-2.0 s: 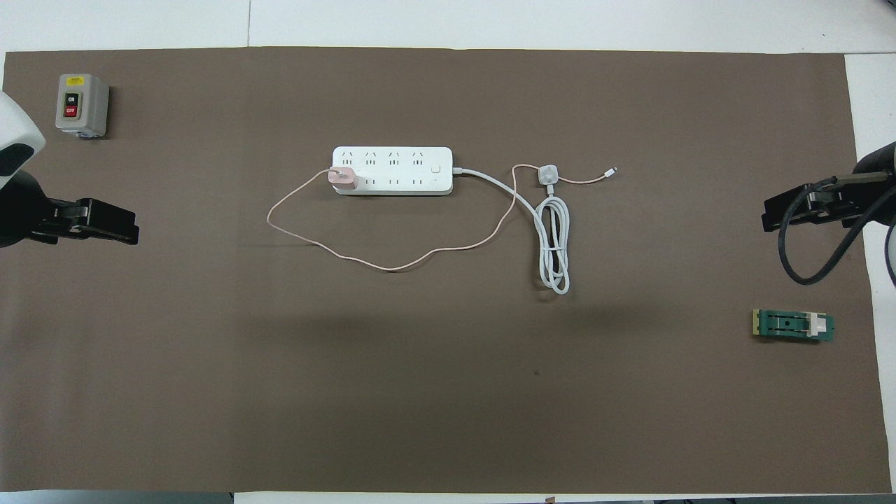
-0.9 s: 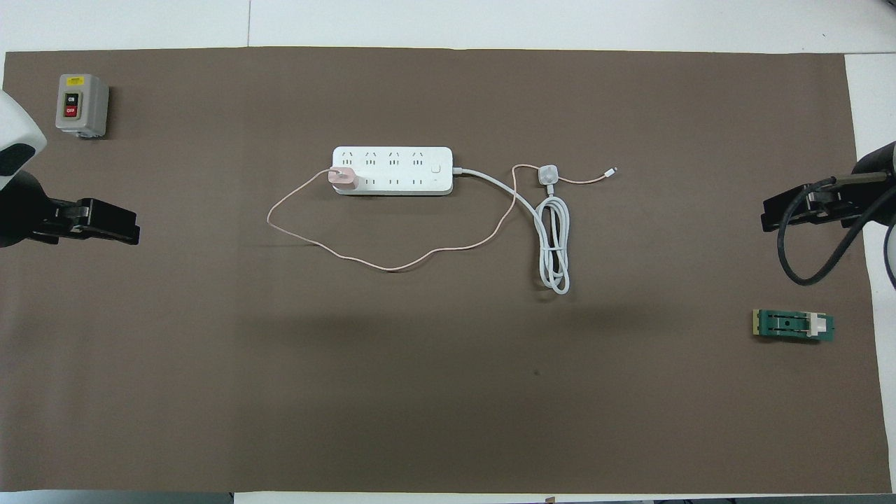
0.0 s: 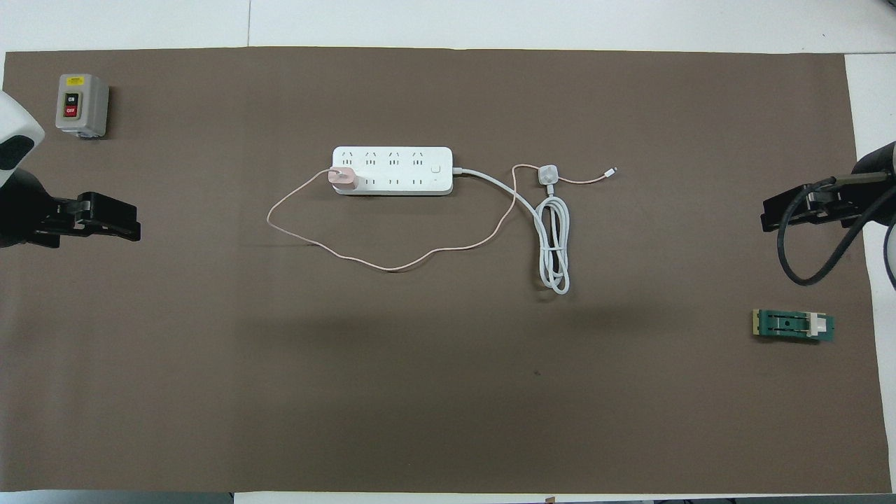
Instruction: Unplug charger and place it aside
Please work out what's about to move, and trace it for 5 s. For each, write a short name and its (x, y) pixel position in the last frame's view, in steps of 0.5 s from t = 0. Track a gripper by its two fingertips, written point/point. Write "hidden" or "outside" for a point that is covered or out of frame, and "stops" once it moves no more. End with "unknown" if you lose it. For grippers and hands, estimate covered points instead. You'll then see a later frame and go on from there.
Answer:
robot's left gripper: (136, 228)/(59, 242) (189, 208)/(120, 242) (244, 144)/(199, 194) (296, 116)/(284, 175) (325, 131)/(322, 184) (339, 140)/(338, 189) (339, 142)/(338, 190) (343, 143)/(341, 190) (341, 146)/(339, 195) (340, 154)/(338, 197) (341, 169)/(340, 185)
robot's right gripper: (836, 222)/(763, 222) (709, 232)/(649, 194) (612, 214)/(583, 158) (526, 204)/(515, 149) (472, 201)/(472, 149) (450, 188)/(449, 139) (441, 188)/(438, 142) (430, 195)/(426, 148) stops

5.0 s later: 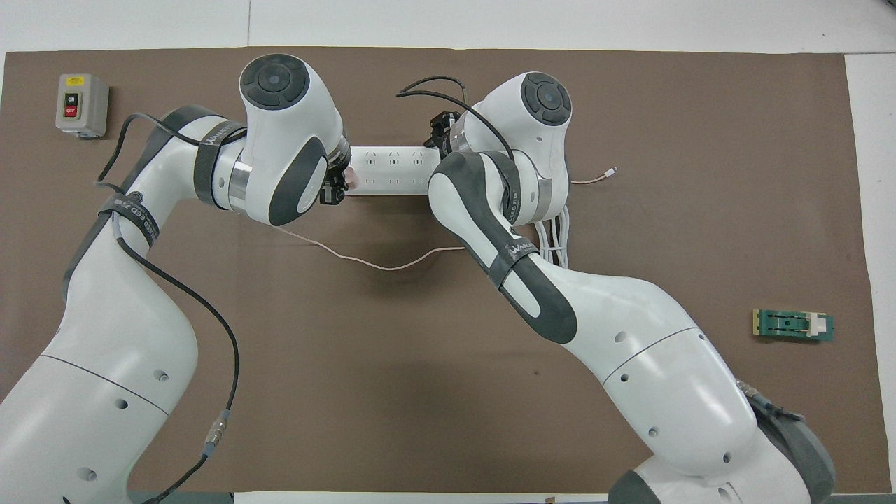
pink charger with cable: (343, 176) (343, 176) (343, 176) (343, 176) (319, 166) (237, 176) (131, 211) (117, 268) (159, 299) (184, 303) (179, 307)
robot's left gripper: (341, 169)/(340, 185) (341, 169)/(340, 185) (341, 169)/(340, 185) (341, 168)/(340, 185) (314, 155)/(312, 173) (249, 169)/(234, 183) (134, 205)/(112, 212) (118, 264)/(100, 268) (169, 292)/(152, 295) (191, 295)/(175, 298) (171, 300)/(126, 309)
robot's right gripper: (432, 190)/(428, 147) (432, 190)/(428, 147) (432, 190)/(428, 147) (432, 190)/(428, 147) (432, 190)/(428, 147) (432, 190)/(428, 147) (435, 187)/(430, 140) (465, 174)/(459, 122) (466, 168)/(460, 115) (483, 171)/(478, 119) (545, 185)/(519, 137)

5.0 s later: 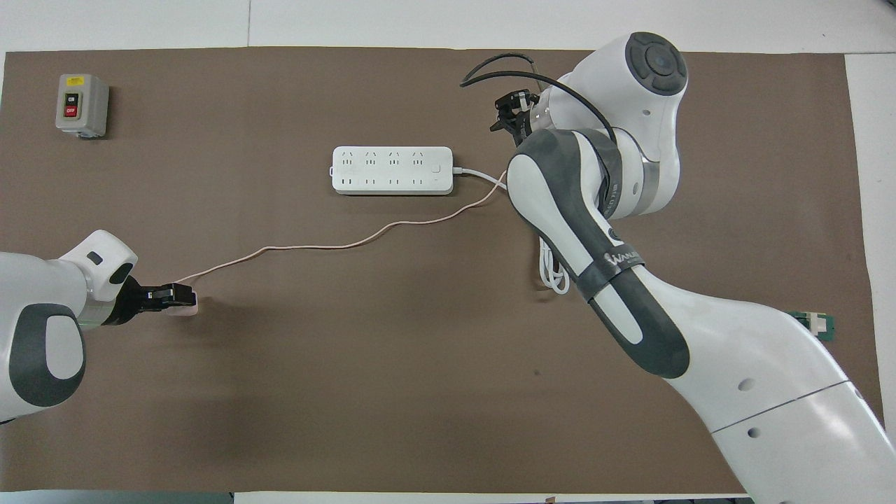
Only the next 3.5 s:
robot's left gripper: (176, 299)/(133, 307) (120, 294)/(71, 304) (5, 251)/outside outside (69, 204)/outside (98, 221)/(16, 221) (108, 235)/(28, 236) (107, 235)/(25, 236)
robot's right gripper: (536, 184)/(513, 135) (650, 188)/(599, 160) (742, 186)/(679, 175) (775, 193)/(707, 186) (784, 203)/(714, 198) (791, 202)/(720, 201) (800, 211)/(727, 214) (804, 225)/(730, 227)

